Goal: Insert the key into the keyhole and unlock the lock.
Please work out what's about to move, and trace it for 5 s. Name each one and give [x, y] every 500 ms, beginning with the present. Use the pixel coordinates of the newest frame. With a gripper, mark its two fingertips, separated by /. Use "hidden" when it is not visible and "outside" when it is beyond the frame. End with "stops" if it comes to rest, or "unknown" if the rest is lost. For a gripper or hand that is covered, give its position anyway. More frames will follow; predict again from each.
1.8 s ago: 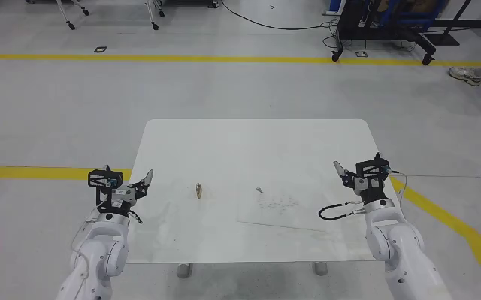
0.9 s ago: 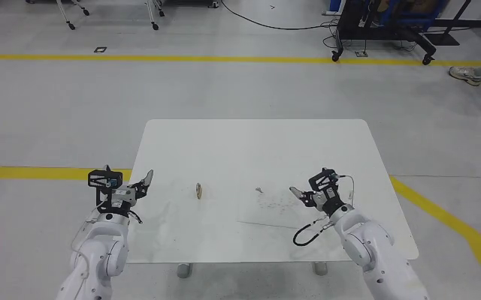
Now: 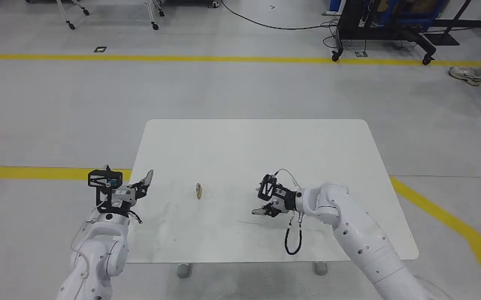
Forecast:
small silver key: [259, 190] hidden hidden [258, 189] [256, 189] [258, 189] [263, 188] [265, 185] [270, 179] [264, 177] [258, 175]
robot's left gripper: [108, 167]/[157, 172] [108, 167]/[157, 172] [108, 167]/[157, 172] [108, 167]/[157, 172] [108, 167]/[157, 172] [120, 162]/[167, 170] [206, 148]/[240, 178] [232, 154]/[254, 188] [215, 142]/[247, 168] [209, 141]/[239, 160] [214, 143]/[224, 152]
robot's right gripper: [253, 215]/[263, 184] [256, 202]/[262, 182] [258, 189]/[258, 189] [256, 193]/[256, 192] [254, 187]/[254, 187] [254, 187]/[254, 186] [263, 188]/[263, 188] [263, 185]/[264, 185] [273, 178]/[273, 178] [264, 177]/[264, 177] [261, 172]/[261, 171]

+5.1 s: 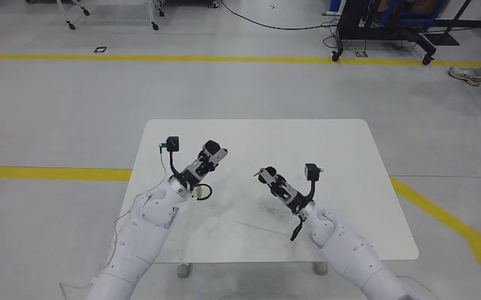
small silver key: [257, 174] [255, 171] [253, 168] [252, 167] [253, 171] [255, 174] [257, 186] [258, 191] [259, 191] [262, 185] [283, 169]
robot's left gripper: [218, 144]/[225, 152] [239, 160]/[239, 165] [248, 164]/[248, 167] [250, 166]/[250, 166] [241, 155]/[241, 155] [250, 167]/[250, 167] [256, 186]/[256, 187] [256, 188]/[256, 188] [256, 187]/[256, 187] [251, 180]/[256, 185] [184, 162]/[215, 183]
robot's right gripper: [261, 170]/[261, 170] [256, 163]/[256, 163] [255, 162]/[254, 162] [253, 163]/[253, 163] [255, 169]/[253, 164] [258, 186]/[260, 174] [264, 193]/[263, 185] [260, 191]/[260, 188] [258, 190]/[258, 189] [264, 187]/[264, 187] [285, 172]/[285, 172]

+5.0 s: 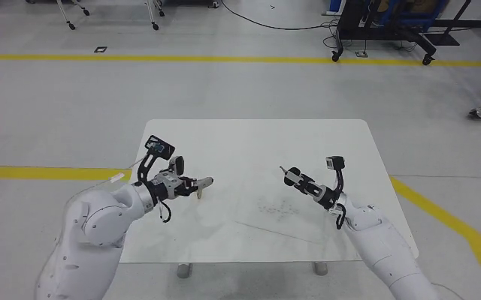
small silver key: [283, 169] [283, 169] [283, 169] [283, 169] [283, 169] [282, 170] [269, 167] [260, 165] [256, 154] [252, 160] [255, 166]
brass padlock: [198, 191] [198, 191] [198, 191] [199, 190] [202, 188] [211, 174] [227, 157] [235, 160] [247, 162] stops
robot's left gripper: [184, 162]/[215, 183] [179, 184]/[214, 202] [189, 185]/[204, 192] [194, 185]/[204, 189] [200, 187]/[200, 187] [208, 169]/[208, 169] [228, 146]/[228, 146] [240, 153]/[240, 153] [255, 157]/[255, 156] [249, 150]/[248, 150] [248, 154]/[248, 153]
robot's right gripper: [285, 172]/[285, 172] [285, 172]/[285, 172] [285, 172]/[285, 172] [285, 172]/[285, 172] [285, 172]/[285, 172] [285, 172]/[285, 172] [269, 169]/[269, 169] [258, 166]/[258, 166] [256, 153]/[256, 153] [252, 165]/[252, 165] [254, 165]/[254, 165]

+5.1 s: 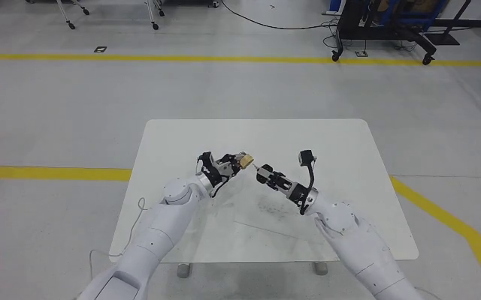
brass padlock: [245, 160] [248, 162] [250, 164] [251, 165] [253, 166] [251, 164] [249, 163] [249, 163] [250, 162] stops
robot's left gripper: [246, 154]/[246, 153] [251, 157]/[251, 157] [251, 157]/[251, 157] [251, 158]/[251, 158] [255, 161]/[255, 161] [252, 158]/[252, 158] [252, 159]/[252, 159] [252, 159]/[252, 159] [253, 156]/[253, 156] stops
robot's right gripper: [257, 168]/[257, 169] [258, 178]/[258, 179] [259, 172]/[260, 173] [259, 172]/[259, 173] [260, 170]/[260, 170] [259, 161]/[269, 177] [273, 149]/[264, 166] [265, 149]/[254, 161] [270, 145]/[257, 157] [261, 162]/[248, 189] [255, 165]/[251, 173]

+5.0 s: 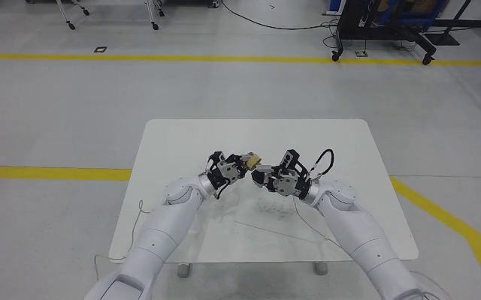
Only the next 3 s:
small silver key: [258, 164] [256, 166] [257, 163] [262, 157] [266, 155] [267, 164] [269, 194]
brass padlock: [252, 160] [252, 162] [252, 158] [255, 152] [257, 151] [259, 159] [265, 186]
robot's left gripper: [255, 154]/[255, 154] [257, 156]/[256, 155] [258, 154]/[257, 154] [254, 147]/[254, 146] [254, 145]/[254, 145] [258, 151]/[258, 151] [271, 186]/[272, 186]
robot's right gripper: [255, 165]/[251, 173] [255, 164]/[253, 169] [257, 161]/[257, 161] [262, 155]/[262, 155] [269, 154]/[269, 154] [328, 130]/[297, 158] [377, 122]/[331, 149]

